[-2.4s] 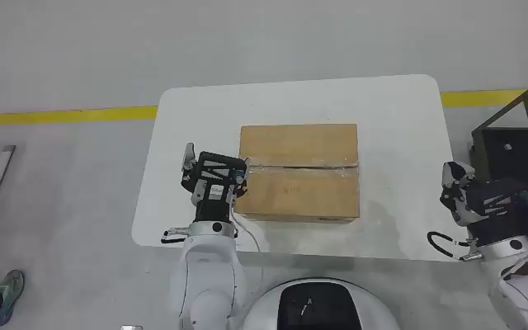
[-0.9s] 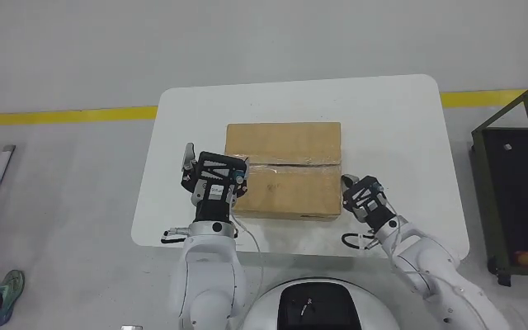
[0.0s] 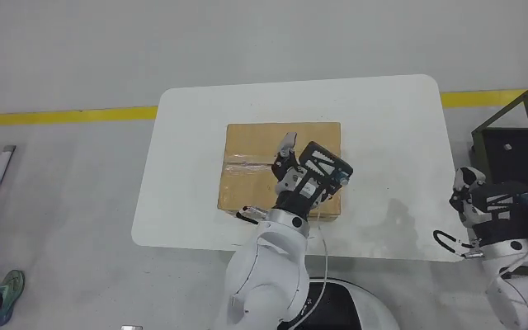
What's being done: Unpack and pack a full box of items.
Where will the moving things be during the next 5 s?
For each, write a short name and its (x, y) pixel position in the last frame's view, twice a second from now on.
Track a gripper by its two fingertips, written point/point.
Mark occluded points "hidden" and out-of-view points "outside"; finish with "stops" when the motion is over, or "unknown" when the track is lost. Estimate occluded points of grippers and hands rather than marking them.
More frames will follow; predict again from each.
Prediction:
clear tape strip: (281, 163) (281, 163) (281, 163) (281, 163) (281, 163) (266, 160) (223, 149) (196, 148) (178, 153) (200, 166) (208, 171)
robot's left gripper: (283, 133)/(342, 171) (303, 135)/(356, 177) (315, 153)/(372, 184) (311, 156)/(347, 169) (313, 156)/(335, 164) (311, 153)/(311, 153) (201, 123)/(202, 123) (154, 132)/(155, 132) (122, 145)/(123, 145) (69, 165)/(123, 150) (109, 158)/(177, 149)
robot's right gripper: (459, 168)/(460, 168) (463, 174)/(463, 173) (454, 174)/(454, 174) (455, 173)/(456, 173) (453, 172)/(453, 172) (448, 171)/(449, 171) (442, 170)/(443, 170) (444, 171)/(445, 171) (443, 170)/(443, 170) (443, 171)/(443, 171) (434, 174)/(435, 174)

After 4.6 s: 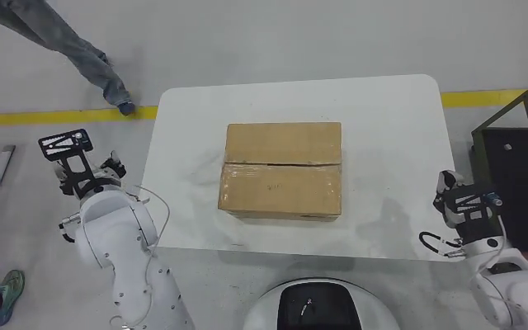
cardboard box: (281, 171) (281, 171) (281, 171) (281, 171) (281, 166) (284, 163) (288, 163) (292, 164) stops
robot's left gripper: (54, 172)/(120, 153) (143, 149)/(208, 147) (283, 135)/(330, 170) (278, 137)/(316, 176) (269, 126)/(302, 163) (287, 134)/(292, 139) (300, 137)/(301, 138) (294, 106)/(319, 135) (291, 60)/(318, 108) (292, 65)/(311, 113) (301, 54)/(325, 103)
robot's right gripper: (442, 171)/(442, 171) (432, 174)/(433, 174) (447, 178)/(447, 178) (450, 179)/(451, 179) (451, 178)/(452, 178) (448, 179)/(449, 179) (447, 180)/(448, 179) (448, 181)/(449, 181) (455, 182)/(455, 182) (450, 181)/(451, 181) (447, 180)/(448, 180)

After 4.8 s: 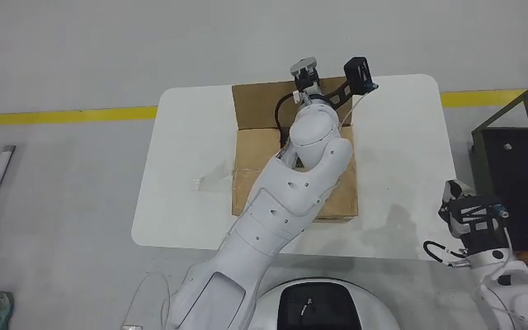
robot's left gripper: (301, 57)/(321, 107) (287, 63)/(329, 107) (228, 133)/(291, 155) (204, 153)/(270, 165) (204, 153)/(270, 165) (204, 153)/(270, 165) (204, 153)/(270, 165) (204, 153)/(270, 165) (204, 153)/(270, 165) (205, 151)/(273, 162) (226, 138)/(297, 155)
robot's right gripper: (448, 181)/(449, 181) (446, 176)/(447, 176) (399, 195)/(399, 195) (399, 192)/(399, 191) (365, 159)/(365, 159) (344, 168)/(353, 156) (337, 185)/(343, 170) (334, 198)/(337, 187) (328, 202)/(329, 198) (342, 177)/(342, 177) (348, 180)/(348, 179)

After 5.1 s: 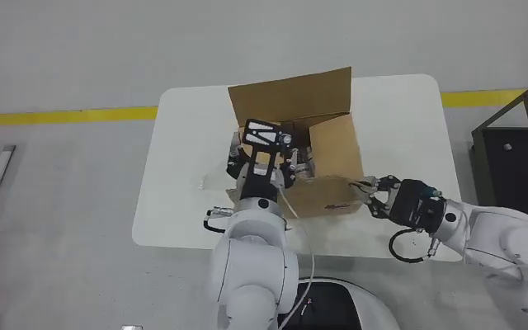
cardboard box: (295, 157) (297, 159) (297, 160) (299, 165) (299, 169) (299, 169) (299, 169) (298, 169) (296, 170) (306, 174) (315, 179)
clear bottle with blue label: (304, 176) (305, 178) (305, 179) (305, 180) (305, 180) (305, 180) (305, 180) (304, 181) (302, 181) (310, 185) (318, 189)
robot's left gripper: (229, 139)/(298, 156) (242, 148)/(301, 171) (242, 158)/(301, 184) (243, 172)/(302, 200) (244, 166)/(306, 194) (277, 155)/(336, 188) (270, 147)/(312, 180) (255, 148)/(289, 178) (263, 159)/(265, 160) (277, 170)/(278, 170) (243, 156)/(273, 164)
robot's right gripper: (349, 181)/(350, 181) (351, 191)/(352, 189) (392, 169)/(416, 137) (339, 190)/(339, 190) (337, 210)/(337, 209) (387, 166)/(387, 166) (372, 178)/(372, 178) (370, 178)/(370, 178) (373, 166)/(374, 166) (366, 169)/(367, 169) (359, 176)/(359, 176)

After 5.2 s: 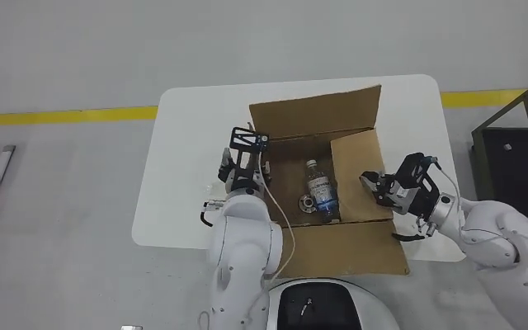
cardboard box: (319, 181) (318, 181) (318, 181) (317, 181) (309, 182) (302, 182) (302, 182) (302, 182) (301, 184) (301, 189) (303, 189)
clear tape strip: (224, 186) (221, 187) (221, 187) (219, 188) (210, 189) (204, 188) stops
clear bottle with blue label: (321, 191) (321, 191) (321, 191) (320, 191) (312, 191) (305, 191) (305, 191) (305, 191) (305, 193) (306, 198) (306, 198)
small white spray bottle: hidden hidden (334, 179) (334, 179) hidden hidden hidden (319, 181) stops
round metal flange: (308, 203) (308, 203) (308, 203) (308, 203) (292, 203) (292, 203) hidden hidden hidden hidden hidden
robot's left gripper: (220, 155)/(270, 165) (187, 162)/(242, 168) (185, 155)/(244, 158) (221, 138)/(289, 152) (302, 171)/(364, 200) (302, 172)/(364, 199) (309, 187)/(362, 185) (308, 198)/(355, 189) (323, 207)/(367, 195) (339, 200)/(389, 196) (373, 197)/(442, 220)
robot's right gripper: (359, 177)/(359, 177) (357, 179)/(357, 178) (395, 153)/(395, 153) (390, 178)/(390, 178) (370, 188)/(370, 188) (366, 190)/(367, 190) (375, 190)/(375, 190) (368, 195)/(368, 195) (361, 197)/(361, 196) (374, 187)/(375, 187) (416, 168)/(434, 161)

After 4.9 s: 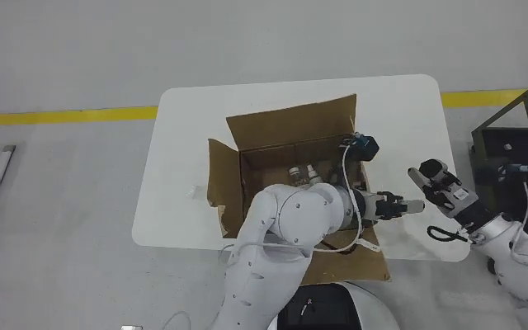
cardboard box: (303, 189) (305, 189) (305, 189) (311, 187) (313, 182) stops
small white spray bottle: (318, 186) (318, 186) (318, 186) (323, 184) (331, 180) stops
robot's left gripper: (363, 193)/(429, 208) (386, 206)/(455, 234) (380, 208)/(448, 233) (360, 200)/(424, 215) (311, 190)/(370, 204) (308, 188)/(367, 203) (283, 185)/(336, 192) (284, 186)/(334, 195) (281, 187)/(329, 196) (284, 190)/(322, 195) (293, 184)/(315, 187)
robot's right gripper: (407, 171)/(425, 164) (429, 168)/(450, 157) (407, 172)/(415, 167) (410, 167)/(411, 167) (419, 172)/(420, 172) (416, 174)/(416, 174) (413, 174)/(413, 174) (414, 176)/(414, 176) (413, 177)/(413, 177) (412, 178)/(412, 178) (423, 169)/(423, 169)

